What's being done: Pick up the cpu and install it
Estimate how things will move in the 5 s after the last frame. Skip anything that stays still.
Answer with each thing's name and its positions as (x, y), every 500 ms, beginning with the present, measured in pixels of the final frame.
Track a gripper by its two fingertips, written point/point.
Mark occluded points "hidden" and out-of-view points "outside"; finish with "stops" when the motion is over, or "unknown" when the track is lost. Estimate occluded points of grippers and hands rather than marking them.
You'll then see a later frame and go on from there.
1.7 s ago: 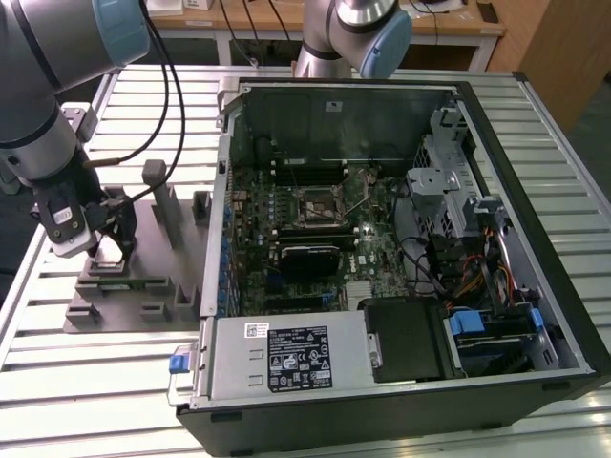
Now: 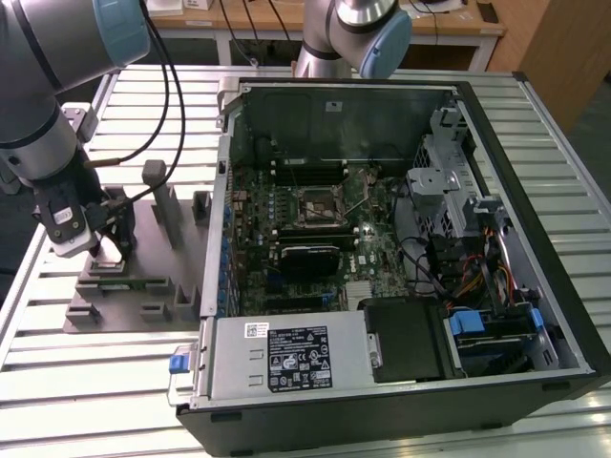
silver square CPU: (109, 253) (107, 250) (105, 246) (103, 243) (102, 240) (100, 237) (96, 231) (93, 226) (90, 220) (87, 215) (84, 209)
gripper: (84, 276)/(54, 276) (84, 276)/(54, 276) (82, 273)/(52, 273) (80, 269)/(49, 269) (77, 266)/(46, 266) (75, 262)/(43, 262) (72, 257)/(40, 257) (69, 252)/(36, 252) (66, 247)/(33, 247) (63, 241)/(30, 241) (59, 235)/(26, 235)

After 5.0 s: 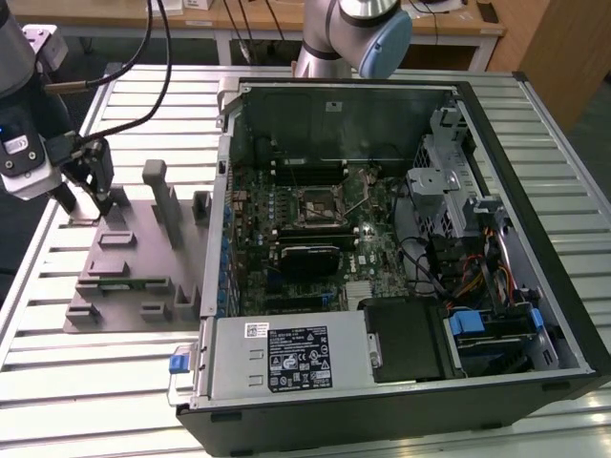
silver square CPU: (84, 209) (80, 201) (77, 193) (73, 185) (69, 177) (64, 169) (60, 160) (55, 151) (48, 139) (42, 128) (35, 116)
gripper: (59, 235)/(26, 235) (56, 229)/(22, 229) (53, 223)/(18, 223) (48, 215)/(13, 216) (44, 207)/(8, 208) (40, 200)/(4, 201) (36, 193)/outside (32, 186)/outside (28, 179)/outside (23, 170)/outside (13, 153)/outside

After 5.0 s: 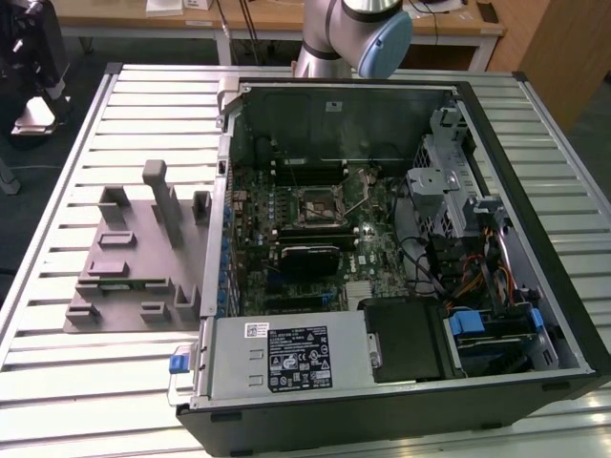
silver square CPU: (35, 116) (33, 112) (31, 108) (34, 107) (40, 107) (48, 107) (57, 107) (66, 107) (76, 107) (85, 107) (95, 107)
gripper: (13, 153)/outside (10, 147)/outside (10, 147)/outside (13, 147)/outside (20, 147)/outside (30, 147)/outside (40, 147)/outside (50, 146)/(9, 148) (59, 146)/(18, 148) (66, 146)/(25, 148) (76, 146)/(35, 148)

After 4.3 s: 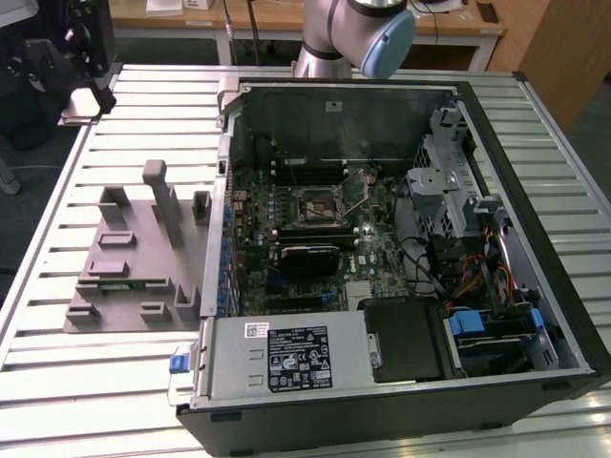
silver square CPU: (81, 107) (91, 107) (100, 106) (110, 106) (119, 106) (128, 106) (136, 106) (144, 106) (153, 106) (162, 106) (172, 106)
gripper: (63, 146)/(22, 148) (72, 146)/(31, 148) (82, 146)/(41, 147) (93, 146)/(52, 147) (104, 146)/(63, 147) (114, 145)/(73, 147) (124, 145)/(83, 147) (132, 145)/(91, 146) (141, 145)/(101, 146) (151, 145)/(111, 146) (162, 144)/(121, 146)

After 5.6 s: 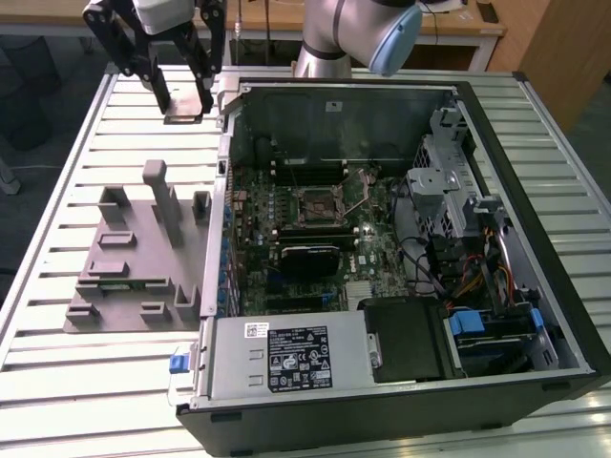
silver square CPU: (184, 106) (194, 106) (203, 106) (210, 107) (218, 109) (226, 112) (234, 116) (243, 119) (252, 123) (260, 127) (267, 130)
gripper: (175, 144)/(135, 146) (186, 144)/(145, 145) (197, 144)/(157, 145) (205, 144)/(165, 145) (214, 147)/(173, 147) (222, 150)/(182, 151) (230, 153)/(191, 154) (240, 157)/(201, 157) (250, 160)/(211, 160) (259, 163)/(221, 163) (267, 166)/(229, 166)

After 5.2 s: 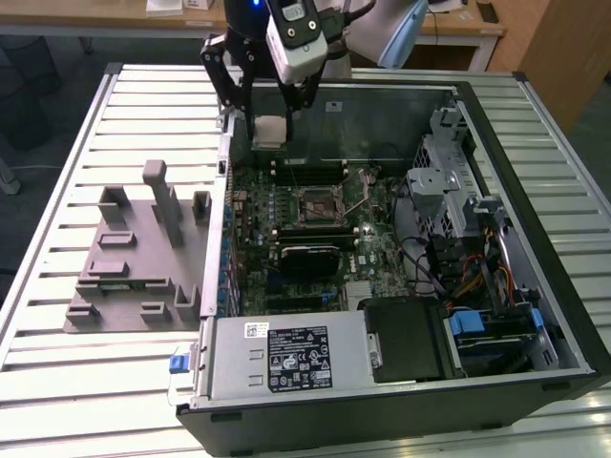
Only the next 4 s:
silver square CPU: (269, 132) (276, 136) (282, 141) (290, 147) (297, 152) (304, 156) (310, 161) (315, 165) (319, 168)
gripper: (270, 167)/(232, 167) (277, 171)/(240, 170) (284, 175)/(247, 175) (292, 180)/(256, 180) (301, 185)/(265, 184) (310, 189)/(274, 188) (316, 193)/(281, 192) (322, 196)/(288, 195) (327, 199)/(293, 199)

